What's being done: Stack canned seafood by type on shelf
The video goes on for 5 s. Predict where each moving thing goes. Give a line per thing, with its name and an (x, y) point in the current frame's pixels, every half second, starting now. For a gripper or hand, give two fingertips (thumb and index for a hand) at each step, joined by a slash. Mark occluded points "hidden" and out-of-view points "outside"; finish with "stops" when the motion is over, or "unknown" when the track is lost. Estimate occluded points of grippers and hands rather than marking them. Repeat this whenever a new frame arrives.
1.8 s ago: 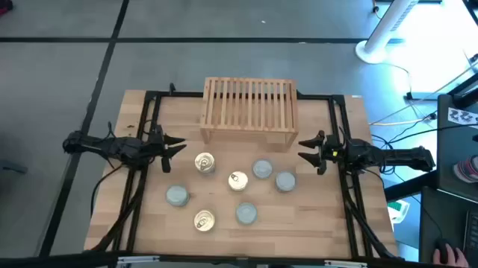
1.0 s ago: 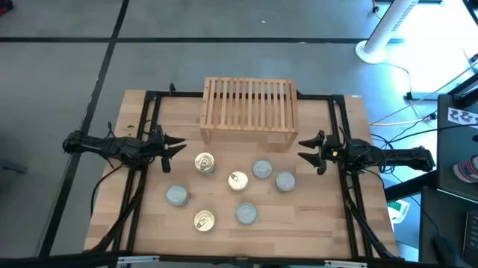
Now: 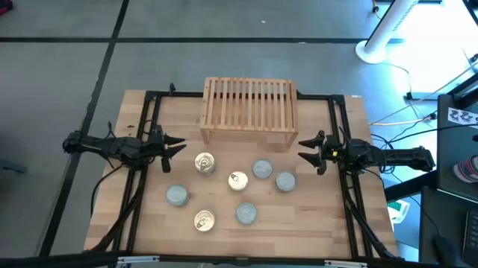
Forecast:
robot's left gripper: (185, 141)/(187, 146) (185, 141)/(187, 146) (185, 141)/(187, 146) (185, 139)/(186, 143) (185, 138)/(186, 143) (186, 138)/(187, 143) (192, 140)/(193, 144) (200, 141)/(201, 147) (229, 150)/(230, 156) (251, 158)/(252, 164) (257, 160)/(258, 166)
robot's right gripper: (297, 154)/(298, 144) (297, 153)/(298, 142) (302, 163)/(299, 151) (305, 166)/(302, 152) (301, 166)/(298, 153) (296, 183)/(290, 170) (296, 195)/(291, 182) (295, 195)/(291, 186) (294, 193)/(291, 185) (292, 189)/(289, 182) (291, 190)/(289, 182)

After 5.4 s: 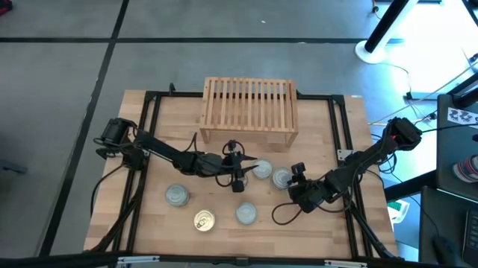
robot's left gripper: (257, 160)/(258, 166) (257, 160)/(258, 166) (257, 160)/(258, 166) (257, 160)/(258, 166) (258, 163)/(259, 169) (267, 170)/(266, 180) (273, 175)/(271, 186) (272, 176)/(269, 187) stops

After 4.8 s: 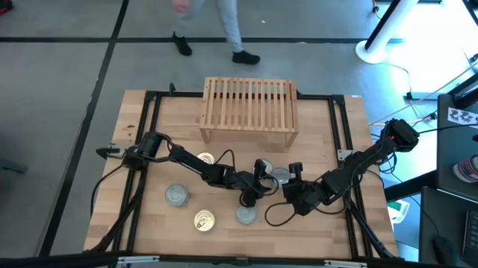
silver seafood can: (281, 177) (281, 177) (281, 177) (280, 178) (279, 179) (279, 179) (281, 179) (284, 176) (284, 163) (274, 143) (259, 125)
human hand: (184, 10)/(180, 13) (254, 18)/(250, 22) (380, 63)/(375, 70) (426, 89)/(417, 92) outside outside outside outside outside outside outside
robot's left gripper: (274, 179)/(271, 189) (274, 179)/(271, 188) (275, 178)/(272, 188) (275, 178)/(272, 188) (275, 176)/(272, 186) (275, 178)/(273, 184) (275, 178)/(273, 184) (278, 175)/(276, 181) (279, 166)/(279, 173) (271, 138)/(272, 145) (254, 113)/(254, 119)
robot's right gripper: (283, 185)/(283, 185) (283, 185)/(283, 185) (283, 185)/(283, 185) (281, 185)/(281, 185) (279, 186)/(279, 186) (279, 187)/(279, 187) (283, 182)/(283, 182) (293, 172)/(293, 172) (306, 159)/(306, 159) (314, 153)/(314, 153) (310, 157)/(310, 157)

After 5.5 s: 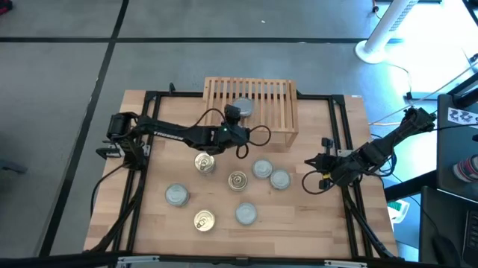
silver seafood can: (243, 108) (238, 110) (234, 112) (233, 112) (233, 112) (233, 114) (233, 115) (233, 116) (234, 114) (233, 110) (232, 109)
robot's left gripper: (240, 110)/(239, 116) (233, 115)/(232, 120) (231, 115)/(230, 121) (231, 114)/(230, 122) (231, 114)/(230, 122) (233, 115)/(232, 125) (233, 116)/(232, 126) (234, 117)/(233, 128) (234, 115)/(234, 126) (232, 111)/(232, 122) (235, 114)/(235, 126)

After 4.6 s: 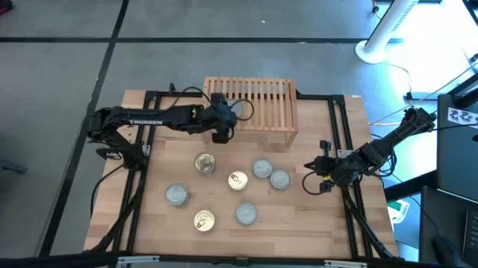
robot's left gripper: (232, 109)/(232, 121) (237, 116)/(237, 128) (241, 135)/(240, 147) (241, 152)/(240, 165) (240, 179)/(237, 191) (237, 186)/(234, 198) (236, 186)/(232, 196) (236, 186)/(234, 192) (236, 187)/(236, 189) (238, 189)/(238, 189) (242, 187)/(242, 187)
robot's right gripper: (305, 166)/(305, 166) (305, 167)/(305, 167) (304, 169)/(304, 169) (301, 175)/(301, 168) (294, 174)/(294, 167) (285, 182)/(285, 175) (282, 178)/(282, 171) (277, 181)/(277, 174) (271, 187)/(271, 175) (265, 194)/(262, 181) (264, 194)/(260, 183)

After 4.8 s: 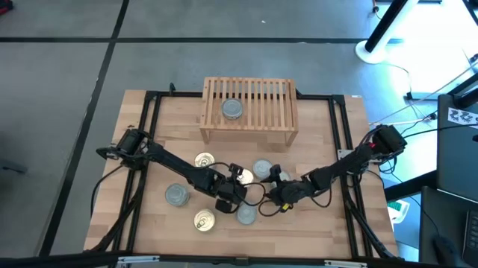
robot's left gripper: (241, 188)/(241, 188) (242, 186)/(242, 186) (243, 186)/(243, 186) (243, 186)/(243, 186) (244, 184)/(244, 184) (246, 183)/(246, 183) (247, 181)/(247, 181) (247, 182)/(247, 182) (248, 182)/(248, 182) (249, 182)/(249, 183) (247, 179)/(245, 186)
robot's right gripper: (264, 195)/(260, 183) (262, 194)/(259, 183) (262, 191)/(258, 180) (258, 189)/(255, 177) (255, 188)/(252, 178) (252, 188)/(249, 178) (253, 185)/(250, 175) stops

